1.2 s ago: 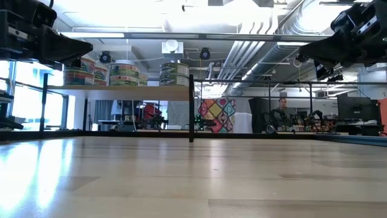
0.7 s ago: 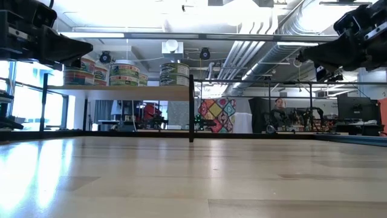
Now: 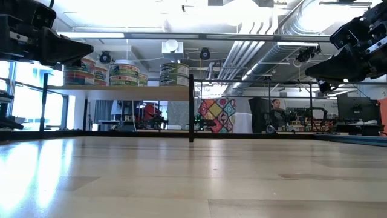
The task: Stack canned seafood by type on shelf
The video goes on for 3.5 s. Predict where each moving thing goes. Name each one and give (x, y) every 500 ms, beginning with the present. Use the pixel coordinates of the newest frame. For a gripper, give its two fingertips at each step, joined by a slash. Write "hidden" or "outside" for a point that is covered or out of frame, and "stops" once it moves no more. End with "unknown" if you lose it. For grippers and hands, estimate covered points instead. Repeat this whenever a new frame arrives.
robot's right gripper: (306, 74)/(306, 74) (306, 74)/(306, 74) (311, 58)/(311, 58) (301, 54)/(301, 54) (299, 60)/(299, 60) stops

